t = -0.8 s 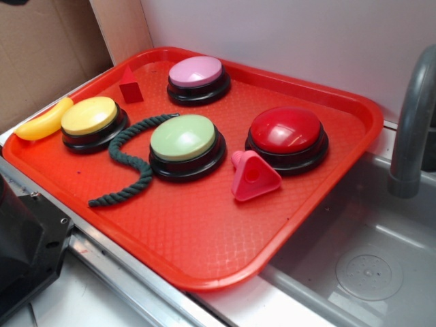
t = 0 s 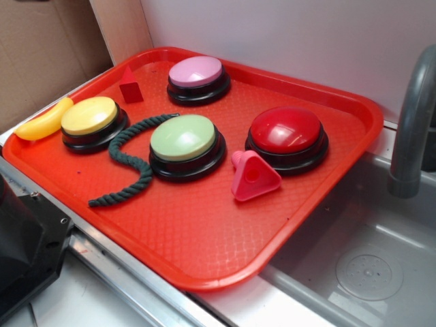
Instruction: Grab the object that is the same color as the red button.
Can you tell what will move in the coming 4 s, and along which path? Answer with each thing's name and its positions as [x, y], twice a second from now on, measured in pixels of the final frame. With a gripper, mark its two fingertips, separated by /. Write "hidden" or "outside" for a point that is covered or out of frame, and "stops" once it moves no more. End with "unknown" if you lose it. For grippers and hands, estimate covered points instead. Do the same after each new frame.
red triangular block: [131, 87] [131, 87] [131, 87] [131, 87] [131, 87] [131, 87] [134, 85] [137, 81] [134, 74]
robot's right gripper: [3, 2]/[43, 3] [39, 1]/outside [73, 19]/[120, 3] [90, 39]/[134, 22] [105, 70]/[145, 52] [114, 87]/[153, 69] [124, 93]/[150, 80] [130, 92]/[149, 82] [116, 62]/[137, 50]

